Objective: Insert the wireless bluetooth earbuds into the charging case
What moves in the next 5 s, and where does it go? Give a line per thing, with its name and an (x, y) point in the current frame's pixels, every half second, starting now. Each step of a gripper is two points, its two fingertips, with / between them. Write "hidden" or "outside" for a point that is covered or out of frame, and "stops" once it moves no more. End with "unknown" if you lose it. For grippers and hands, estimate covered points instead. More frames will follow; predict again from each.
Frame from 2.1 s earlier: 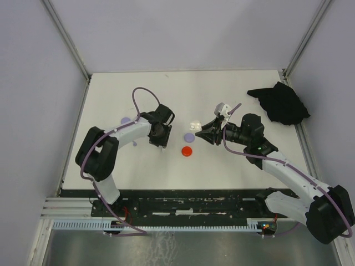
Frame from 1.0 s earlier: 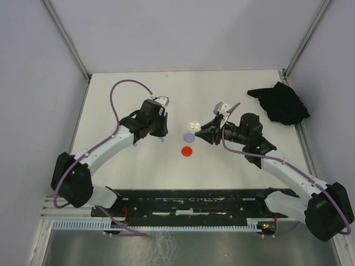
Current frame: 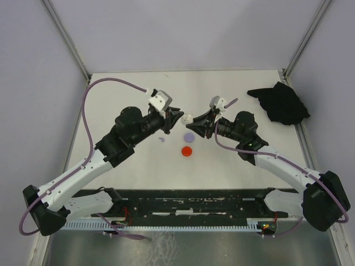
robot's left gripper: (182, 110)/(183, 112) (187, 114)/(188, 116) (187, 114)/(188, 115) (187, 116)/(190, 119) (184, 116)/(192, 126) (175, 103)/(185, 111) (173, 105)/(183, 112) (180, 107)/(189, 115) (183, 105)/(192, 112) (172, 100)/(183, 106) (181, 109)/(187, 115)

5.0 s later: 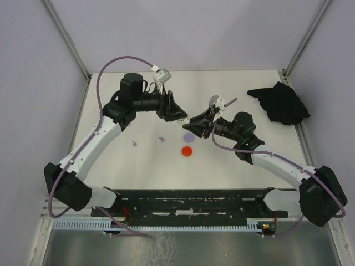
white charging case: (184, 120) (184, 120) (191, 127) (203, 140) (200, 144) stops
purple charging case: hidden hidden hidden hidden hidden (126, 121) (126, 121) (128, 124) (130, 127) hidden hidden
robot's left gripper: (181, 109)/(187, 115) (185, 114)/(188, 119) (173, 110)/(181, 113) (130, 120)/(142, 116) (117, 131)/(132, 124) (117, 125)/(130, 118) (119, 121)/(131, 116) (122, 123)/(130, 120) (137, 120)/(146, 120) (161, 113)/(170, 119) (175, 117)/(181, 127)
robot's right gripper: (183, 125)/(185, 121) (183, 125)/(185, 121) (192, 125)/(195, 123) (203, 143)/(206, 142) (198, 146)/(200, 147) (198, 146)/(209, 148) (208, 141)/(223, 141) (211, 141)/(226, 140) (206, 136)/(220, 134) (200, 125)/(211, 123) (188, 122)/(197, 117)

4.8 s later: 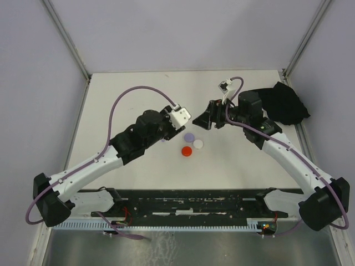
purple charging case: hidden (180, 120) (181, 121) (181, 121) (185, 120) (184, 122) (185, 121) (184, 123) (185, 126) (189, 131) (190, 134)
robot's left gripper: (172, 115)/(179, 124) (180, 115)/(185, 126) (183, 116)/(187, 127) (179, 111)/(186, 129) (167, 109)/(177, 127) (171, 110)/(179, 126) (173, 109)/(181, 122) (169, 103)/(177, 113) (155, 109)/(168, 114) (132, 129)/(147, 128) (130, 140)/(142, 136)
robot's right gripper: (193, 121)/(203, 118) (183, 125)/(190, 119) (180, 124)/(184, 121) (182, 123)/(185, 121) (187, 123)/(188, 120) (186, 126)/(186, 122) (186, 125)/(187, 121) (186, 128)/(187, 124) (188, 130)/(189, 127) (190, 136)/(192, 133) (191, 139)/(193, 135)

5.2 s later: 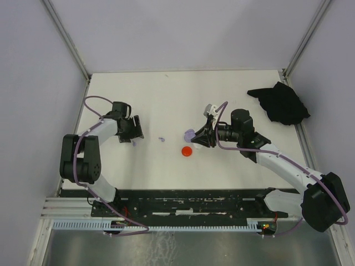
purple charging case: (190, 135) (190, 136) (190, 138) (190, 140) (190, 141) (189, 140) (183, 131) (181, 119) (183, 112) stops
purple earbud: (134, 144) (136, 145) (136, 146) (136, 146) (137, 146) (138, 144) (147, 125) (160, 110) (174, 109) hidden hidden
robot's left gripper: (131, 141)/(143, 137) (139, 143)/(149, 140) (137, 144)/(147, 141) (130, 147)/(140, 142) (132, 147)/(138, 144) (135, 144)/(137, 144) (143, 120)/(145, 120) (155, 103)/(158, 103) (172, 103)/(175, 103) (178, 105)/(180, 106) (181, 109)/(184, 110)
robot's right gripper: (192, 139)/(193, 136) (192, 140)/(193, 137) (192, 142)/(194, 139) (193, 143)/(194, 140) (193, 144)/(194, 141) (190, 145)/(191, 142) (184, 134)/(185, 131) (182, 123)/(184, 119) (183, 118)/(185, 114) stops

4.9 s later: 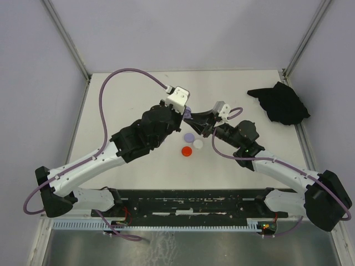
purple charging case: (186, 113) (186, 114) (187, 113) (187, 112) (187, 111) (188, 113) (191, 117) (193, 122) (194, 127) stops
robot's left gripper: (181, 109)/(184, 110) (182, 111)/(189, 115) (168, 106)/(186, 114) (167, 103)/(184, 111) (166, 104)/(179, 110) (162, 106)/(176, 110) (157, 131)/(171, 133) (159, 133)/(171, 136) (161, 137)/(172, 140) (158, 142)/(168, 144) (160, 141)/(170, 142)
robot's right gripper: (185, 118)/(187, 114) (185, 118)/(187, 115) (186, 117)/(188, 113) (186, 117)/(188, 113) (186, 117)/(189, 113) (186, 118)/(189, 114) (193, 126)/(195, 122) (195, 131)/(197, 128) stops

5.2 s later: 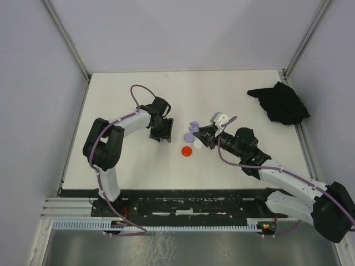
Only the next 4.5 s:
purple charging case: (194, 127) (194, 128) (194, 128) (194, 128) (194, 128) (194, 128) (193, 128) (193, 128) (190, 124) (189, 119)
purple earbud: (162, 139) (163, 139) (163, 140) (163, 140) (162, 141) (162, 141) (162, 136) (163, 129) hidden hidden
robot's left gripper: (161, 141)/(170, 142) (163, 136)/(173, 138) (168, 138)/(177, 141) (166, 140)/(175, 143) (162, 139)/(171, 141) (159, 139)/(165, 140) (161, 140)/(164, 140) (161, 132)/(163, 133) (169, 108)/(171, 108) (184, 107)/(186, 109)
robot's right gripper: (194, 132)/(196, 129) (194, 133)/(196, 129) (193, 133)/(196, 130) (193, 133)/(196, 130) (193, 133)/(196, 130) (193, 133)/(196, 130) (193, 133)/(196, 130) (193, 133)/(195, 130) (190, 129)/(192, 126) (187, 124)/(189, 120)

